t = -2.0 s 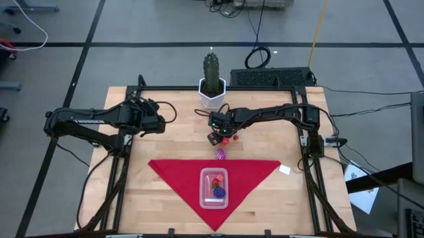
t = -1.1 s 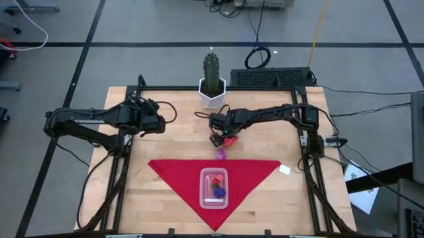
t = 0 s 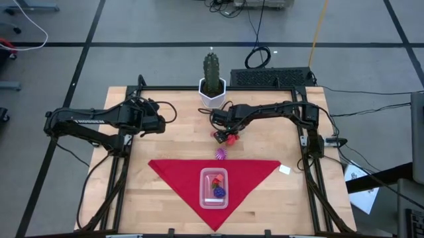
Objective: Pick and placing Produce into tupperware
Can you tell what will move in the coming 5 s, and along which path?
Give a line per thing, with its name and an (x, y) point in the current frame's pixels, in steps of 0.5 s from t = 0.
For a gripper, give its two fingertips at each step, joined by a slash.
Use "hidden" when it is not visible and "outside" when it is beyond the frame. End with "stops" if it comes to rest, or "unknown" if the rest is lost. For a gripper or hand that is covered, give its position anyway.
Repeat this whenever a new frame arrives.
robot's right gripper: (224, 138)/(233, 132) (220, 136)/(229, 130) (218, 134)/(226, 128) (230, 138)/(235, 128) (241, 149)/(236, 137) (236, 144)/(229, 134) (234, 146)/(227, 136) (233, 144)/(226, 134) (231, 143)/(225, 133) stops

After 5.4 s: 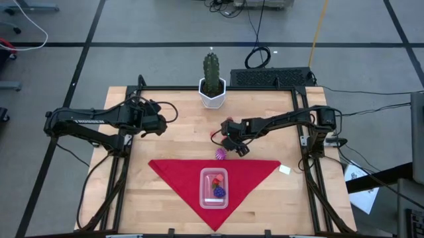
blue toy grapes: (219, 192) (219, 192) (219, 192) (219, 192) (219, 192) (219, 192) hidden hidden hidden hidden (215, 200)
robot's right gripper: (230, 146)/(224, 136) (229, 145)/(224, 136) (228, 142)/(224, 133) (226, 144)/(222, 135) (216, 164)/(213, 153) (207, 185)/(204, 174) (210, 191)/(208, 180) stops

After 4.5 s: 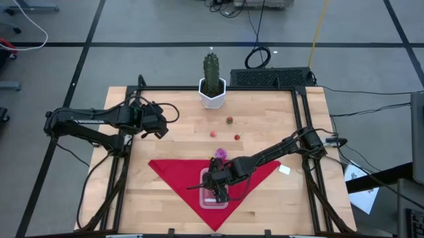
robot's right gripper: (212, 189)/(210, 178) (212, 189)/(210, 178) (212, 189)/(210, 178) (213, 189)/(211, 178) (213, 191)/(211, 179) (213, 193)/(210, 179) (216, 180)/(212, 165) (224, 158)/(221, 145) (224, 157)/(222, 144) (222, 156)/(220, 143) (221, 158)/(218, 145)

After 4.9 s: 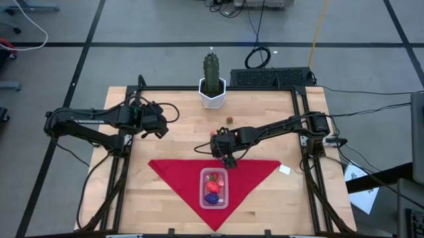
robot's right gripper: (221, 158)/(218, 145) (220, 158)/(217, 146) (222, 158)/(220, 145) (221, 158)/(219, 145) (221, 156)/(219, 146) (221, 156)/(219, 146) (222, 156)/(220, 146) (217, 157)/(216, 146) (217, 186)/(215, 174) (217, 196)/(216, 184) (220, 194)/(218, 181)

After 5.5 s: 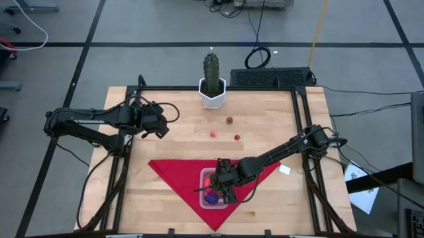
robot's right gripper: (220, 190)/(219, 178) (220, 191)/(218, 177) (219, 184)/(216, 169) (224, 135)/(224, 122) (225, 124)/(230, 113) (222, 124)/(230, 116) (222, 126)/(230, 118) (226, 128)/(233, 119) (224, 123)/(232, 116) stops

